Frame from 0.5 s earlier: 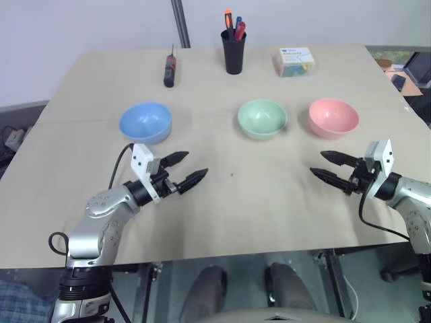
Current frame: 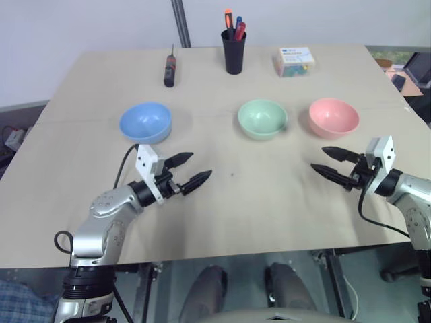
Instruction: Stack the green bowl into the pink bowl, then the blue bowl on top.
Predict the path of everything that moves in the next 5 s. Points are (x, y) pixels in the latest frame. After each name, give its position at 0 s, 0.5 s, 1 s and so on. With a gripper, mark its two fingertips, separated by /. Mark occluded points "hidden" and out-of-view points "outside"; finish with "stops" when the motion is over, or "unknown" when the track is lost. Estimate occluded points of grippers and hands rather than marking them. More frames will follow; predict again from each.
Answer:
pink bowl: (333, 118) (333, 118) (333, 118) (332, 117) (301, 141) (270, 164) (256, 173) stops
green bowl: (262, 119) (262, 119) (262, 119) (262, 119) (260, 119) (258, 118) (257, 118) (257, 118) (255, 118) (257, 114) (248, 127)
left gripper: (193, 153)/(212, 170) (201, 151)/(219, 170) (210, 148)/(225, 170) (215, 147)/(230, 171) (211, 147)/(225, 172) (207, 148)/(220, 173) (201, 145)/(215, 169) (193, 137)/(208, 159) (170, 133)/(191, 151) (168, 134)/(190, 153) (176, 131)/(195, 151)
right gripper: (321, 148)/(310, 164) (321, 140)/(311, 154) (321, 131)/(312, 144) (321, 127)/(314, 135) (293, 151)/(290, 163) (264, 174)/(266, 191) (265, 161)/(265, 186) (291, 110)/(280, 141) (249, 112)/(244, 139) (251, 128)/(247, 136) (249, 147)/(247, 157)

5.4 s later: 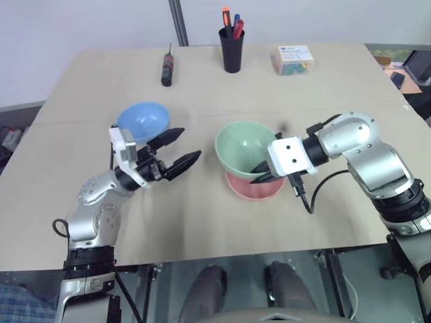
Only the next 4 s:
green bowl: (246, 149) (257, 172) stops
blue bowl: (145, 123) (145, 123) (145, 123) (141, 122) (140, 122) (194, 122) (250, 134) (253, 150) (255, 166)
left gripper: (185, 129)/(201, 151) (185, 118)/(203, 139) (152, 122)/(172, 140) (151, 132)/(162, 142) (152, 133)/(162, 137) (198, 137)/(206, 144) (239, 153)/(244, 164) (211, 143)/(221, 162) (182, 133)/(197, 159)
right gripper: (250, 172)/(249, 183) (253, 132)/(257, 173) (275, 121)/(271, 161) (284, 113)/(275, 153) (287, 111)/(276, 150) (286, 112)/(277, 151) (289, 117)/(279, 156) (308, 131)/(298, 166) (327, 144)/(317, 176)

